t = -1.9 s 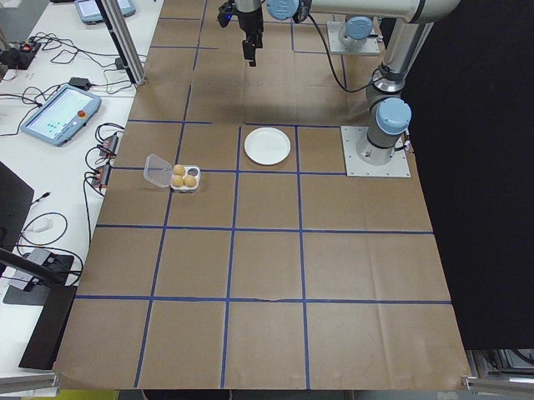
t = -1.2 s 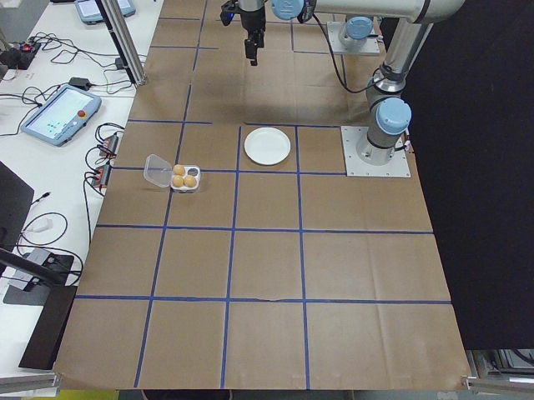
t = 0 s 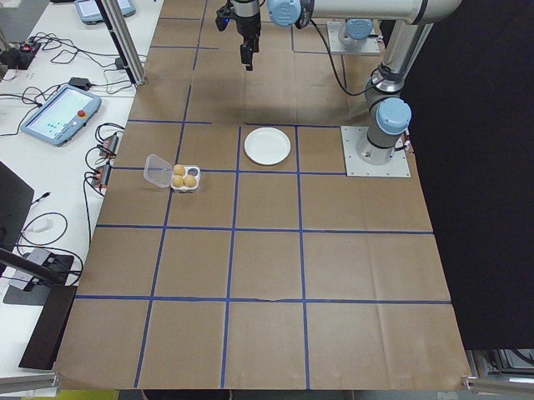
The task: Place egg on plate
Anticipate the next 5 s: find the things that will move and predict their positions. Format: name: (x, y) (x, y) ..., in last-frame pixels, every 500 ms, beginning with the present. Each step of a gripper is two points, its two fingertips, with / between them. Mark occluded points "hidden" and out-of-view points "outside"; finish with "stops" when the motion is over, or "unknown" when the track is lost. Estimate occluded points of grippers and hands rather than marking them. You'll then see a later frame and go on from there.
robot's left gripper: (250, 71)/(256, 54) (242, 97)/(246, 78) (218, 138)/(221, 118) (203, 175)/(207, 156) (191, 188)/(196, 168) (191, 192)/(194, 173) (189, 191)/(192, 174) (186, 191)/(189, 173) (187, 191)/(190, 174) (188, 189)/(190, 177) (189, 186)/(190, 181)

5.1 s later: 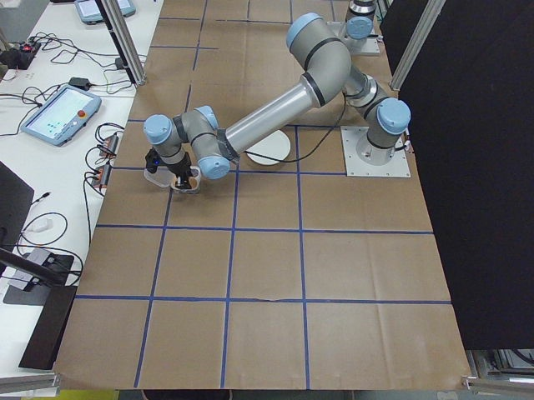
brown egg: (191, 181) (199, 168) (206, 155) (214, 143) (228, 142) (241, 142) (253, 141) stops
robot's left gripper: (189, 186)/(190, 181) (189, 180)/(190, 175) (194, 169)/(195, 164) (214, 148)/(214, 144) (248, 142)/(247, 137) (261, 145)/(257, 135) (263, 148)/(258, 133) (242, 158)/(238, 141) (210, 170)/(210, 152) (198, 174)/(202, 154) (186, 177)/(201, 161)

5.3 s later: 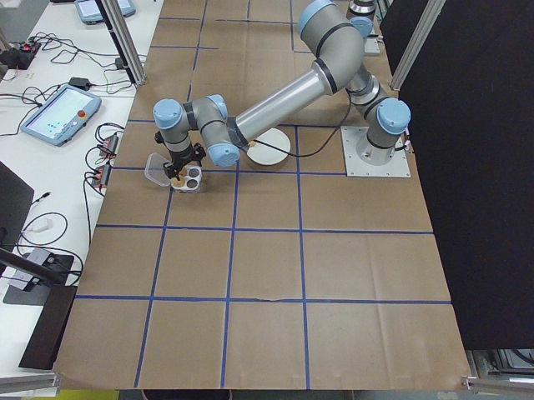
brown egg: (178, 181) (178, 181) (178, 181) (178, 181) (178, 181) (179, 180) (179, 179) (181, 176) (185, 168) (217, 155) (241, 147)
robot's left gripper: (179, 179)/(199, 166) (167, 182)/(190, 173) (167, 183)/(190, 175) (168, 184)/(191, 177) (169, 184)/(190, 177) (174, 184)/(186, 180) (177, 182)/(183, 180) (176, 179)/(181, 177) (181, 170)/(186, 168) (211, 157)/(216, 154) (245, 148)/(250, 142)

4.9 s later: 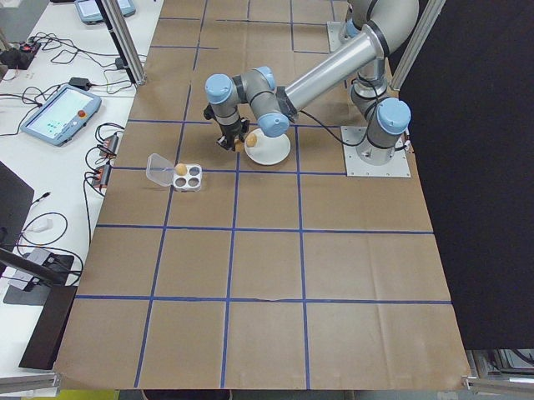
brown egg: (239, 146) (247, 148) (253, 150) stops
robot's left gripper: (236, 148)/(241, 144) (249, 152)/(260, 139) (249, 152)/(262, 137) (231, 152)/(244, 136) (204, 165)/(210, 145) (186, 179)/(186, 159) (185, 180)/(183, 161) (185, 180)/(184, 163) stops

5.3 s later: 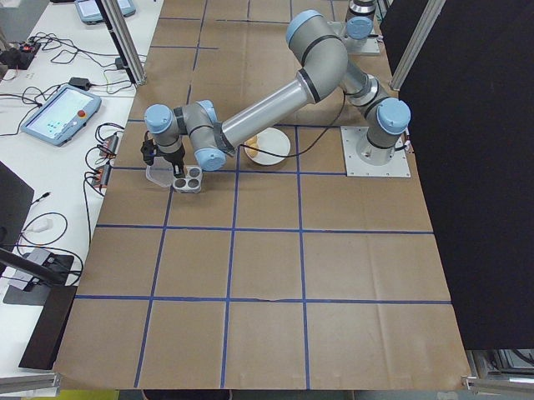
brown egg: (180, 171) (181, 163) (183, 155) (213, 139) (241, 127) (248, 132) (256, 136) (261, 140) stops
robot's left gripper: (182, 175)/(182, 168) (182, 171)/(182, 169) (185, 162)/(184, 159) (208, 140)/(207, 137) (246, 130)/(244, 125) (263, 139)/(259, 132) (267, 146)/(259, 130) (267, 145)/(258, 128) (259, 136)/(251, 119) (246, 103)/(243, 86) (243, 79)/(248, 62)

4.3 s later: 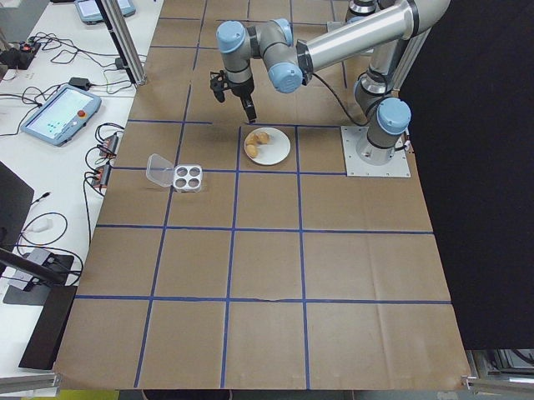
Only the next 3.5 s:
robot's left gripper: (253, 124)/(246, 106) (243, 86)/(246, 68) (244, 75)/(248, 58) (249, 70)/(253, 53) (252, 71)/(256, 54) stops

